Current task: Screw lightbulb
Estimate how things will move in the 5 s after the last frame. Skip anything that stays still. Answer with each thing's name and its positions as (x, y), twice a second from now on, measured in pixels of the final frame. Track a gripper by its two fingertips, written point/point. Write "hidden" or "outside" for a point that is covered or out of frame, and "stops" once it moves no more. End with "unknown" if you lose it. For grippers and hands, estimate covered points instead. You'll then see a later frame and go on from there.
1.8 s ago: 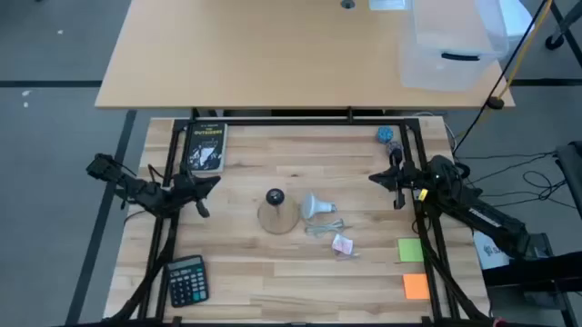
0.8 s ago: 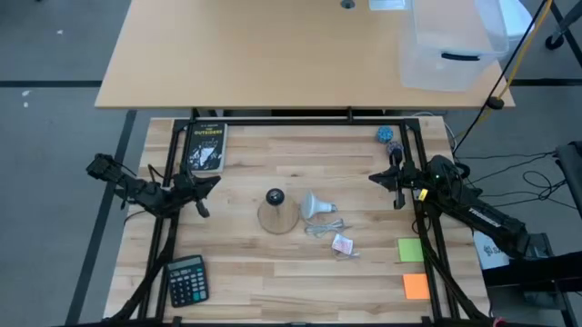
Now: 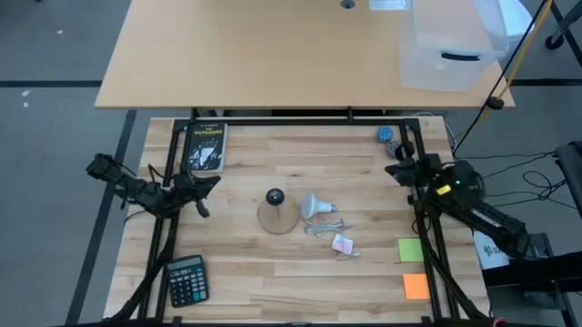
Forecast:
white light bulb: (316, 206) (316, 206) (316, 206) (316, 206) (316, 206) (316, 206) (316, 206) (316, 206) (314, 206) (311, 203) (312, 188)
robot's left gripper: (221, 178)/(221, 178) (218, 173)/(218, 173) (199, 172)/(199, 172) (211, 182)/(211, 182) (246, 196)/(246, 196) (257, 208)/(257, 208) (262, 206)/(263, 212) stops
robot's right gripper: (385, 169)/(385, 169) (379, 160)/(379, 160) (351, 153)/(351, 153) (330, 153)/(330, 153) (320, 162)/(320, 162) (322, 195)/(320, 184) (325, 213)/(324, 198) (320, 214)/(320, 198) (315, 212)/(316, 200) (312, 207)/(312, 199) (311, 191)/(313, 182)

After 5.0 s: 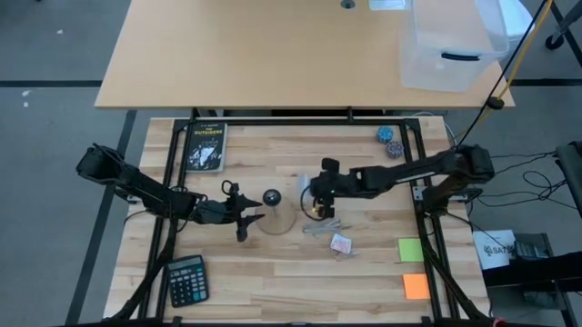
white light bulb: (312, 189) (306, 180) (296, 179) (286, 195) (277, 180) (274, 183) stops
robot's left gripper: (263, 204)/(265, 215) (263, 204)/(265, 215) (260, 206)/(261, 218) (261, 206)/(262, 217) (260, 203)/(262, 215) (268, 205)/(269, 217) (275, 197)/(277, 208) (286, 198)/(288, 203) (289, 199)/(290, 203) (290, 202)/(291, 206) (288, 199)/(291, 214)
robot's right gripper: (311, 193)/(312, 184) (311, 183)/(313, 173) (295, 190)/(294, 179) (278, 203)/(276, 191) (268, 191)/(266, 180) (266, 193)/(264, 182) stops

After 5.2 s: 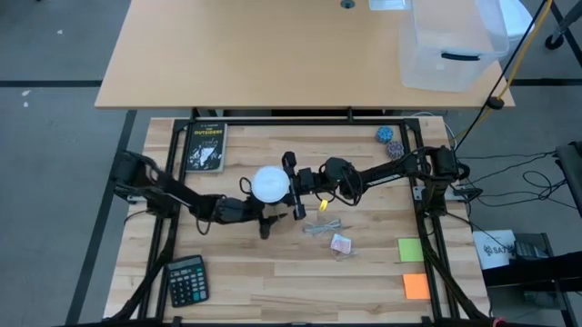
robot's left gripper: (284, 197)/(288, 214) (258, 191)/(263, 208) (236, 177)/(242, 194) (236, 178)/(242, 195) (224, 170)/(231, 190) (242, 172)/(243, 174) (257, 175)/(257, 175) (259, 178)/(259, 178) (265, 178)/(265, 178) stops

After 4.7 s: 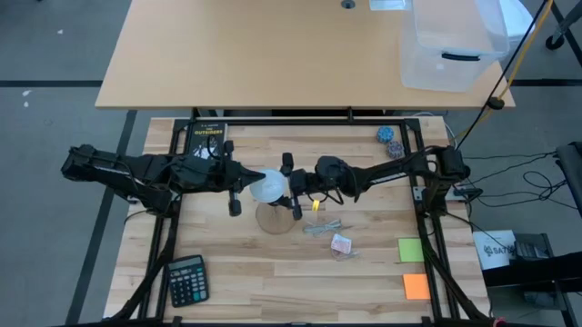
robot's left gripper: (267, 180)/(267, 180) (268, 179)/(268, 179) (270, 180)/(270, 180) (272, 180)/(272, 180) (272, 180)/(272, 180) (272, 180)/(272, 180) (273, 181)/(273, 181) (270, 177)/(270, 179) (264, 173)/(266, 180) (253, 170)/(255, 177) (241, 172)/(241, 172)
robot's right gripper: (263, 200)/(260, 183) (267, 201)/(265, 184) (269, 201)/(266, 184) (270, 203)/(267, 186) (279, 201)/(276, 185) (280, 202)/(278, 186) (280, 203)/(278, 186) (280, 203)/(279, 186) (281, 204)/(279, 187) (286, 206)/(284, 189) (295, 190)/(295, 178)

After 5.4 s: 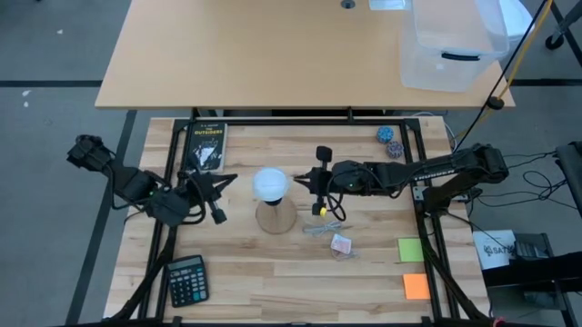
robot's left gripper: (236, 174)/(236, 174) (238, 185)/(238, 185) (243, 199)/(243, 199) (248, 200)/(248, 200) (252, 196)/(252, 196) (253, 191)/(253, 191) (253, 192)/(253, 192) (253, 190)/(253, 190) (254, 185)/(254, 185) (253, 179)/(253, 179) (241, 174)/(241, 174)
robot's right gripper: (295, 178)/(295, 178) (308, 169)/(308, 169) (303, 175)/(303, 175) (289, 173)/(289, 173) (290, 173)/(290, 173) (286, 172)/(286, 172) (286, 174)/(286, 174) (285, 177)/(285, 177) (286, 180)/(286, 180) (285, 190)/(285, 190) (287, 189)/(287, 189)

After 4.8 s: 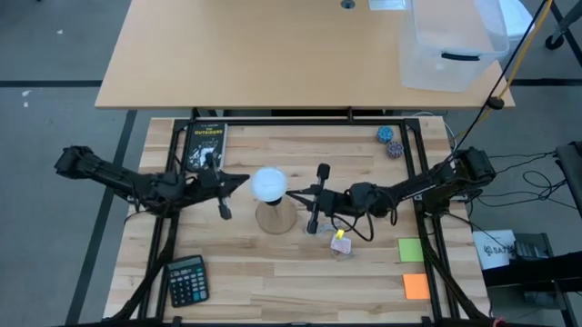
robot's left gripper: (249, 176)/(249, 176) (241, 191)/(241, 191) (250, 190)/(250, 190) (251, 184)/(251, 184) (250, 175)/(250, 175) (248, 167)/(248, 167) (243, 189)/(243, 189) (252, 191)/(252, 191) (253, 183)/(253, 183) (253, 174)/(253, 174) (240, 176)/(240, 176)
robot's right gripper: (286, 192)/(286, 192) (289, 174)/(289, 174) (287, 172)/(287, 172) (284, 175)/(284, 175) (285, 183)/(285, 183) (285, 188)/(285, 188) (288, 173)/(288, 173) (286, 175)/(286, 175) (286, 181)/(286, 181) (285, 193)/(285, 193) (289, 178)/(289, 178)

